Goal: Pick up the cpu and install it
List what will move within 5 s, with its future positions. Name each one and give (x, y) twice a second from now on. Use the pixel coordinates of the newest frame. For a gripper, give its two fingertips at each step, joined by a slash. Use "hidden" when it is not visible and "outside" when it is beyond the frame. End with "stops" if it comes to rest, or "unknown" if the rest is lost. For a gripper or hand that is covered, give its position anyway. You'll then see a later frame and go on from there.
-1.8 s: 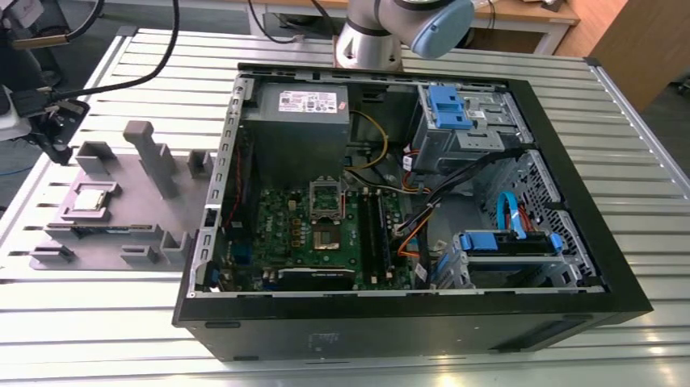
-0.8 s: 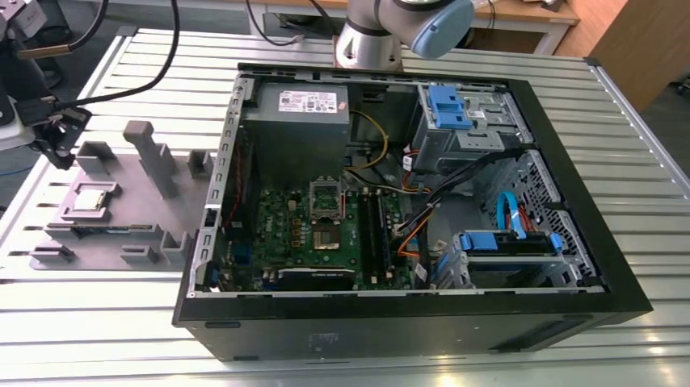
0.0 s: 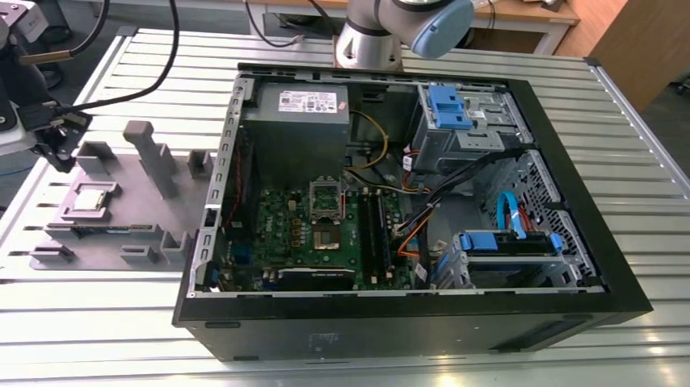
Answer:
gripper: (76, 178)/(75, 178) (76, 180)/(76, 180) (76, 180)/(76, 180) (77, 181)/(76, 181) (77, 183)/(77, 182) (79, 185)/(79, 185) (80, 187)/(80, 187) (81, 187)/(80, 187) (82, 189)/(82, 189) stops

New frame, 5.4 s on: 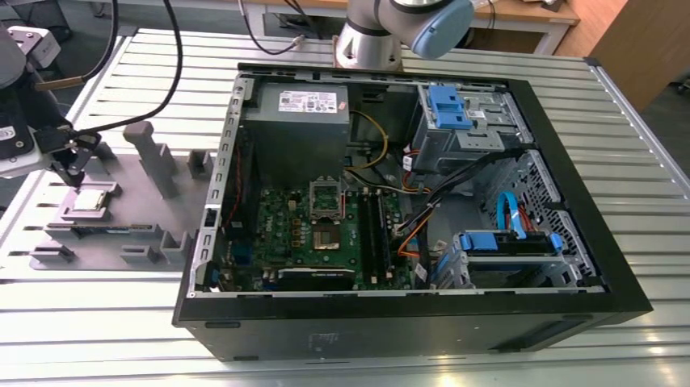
gripper: (85, 192)/(85, 192) (86, 193)/(85, 193) (86, 193)/(86, 193) (86, 193)/(86, 193) (88, 195)/(87, 195) (90, 197)/(89, 197) (91, 199)/(91, 199) (93, 201)/(92, 201) stops

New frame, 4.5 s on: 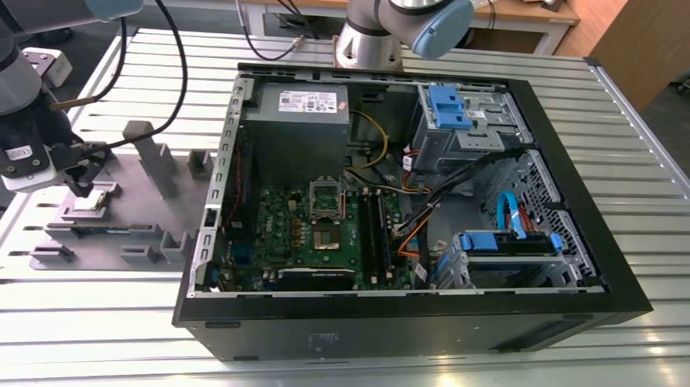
gripper: (94, 203)/(94, 203) (96, 203)/(92, 203) (103, 203)/(85, 202) (109, 203)/(78, 201) (112, 203)/(77, 202) (114, 204)/(79, 204) (115, 206)/(80, 205) stops

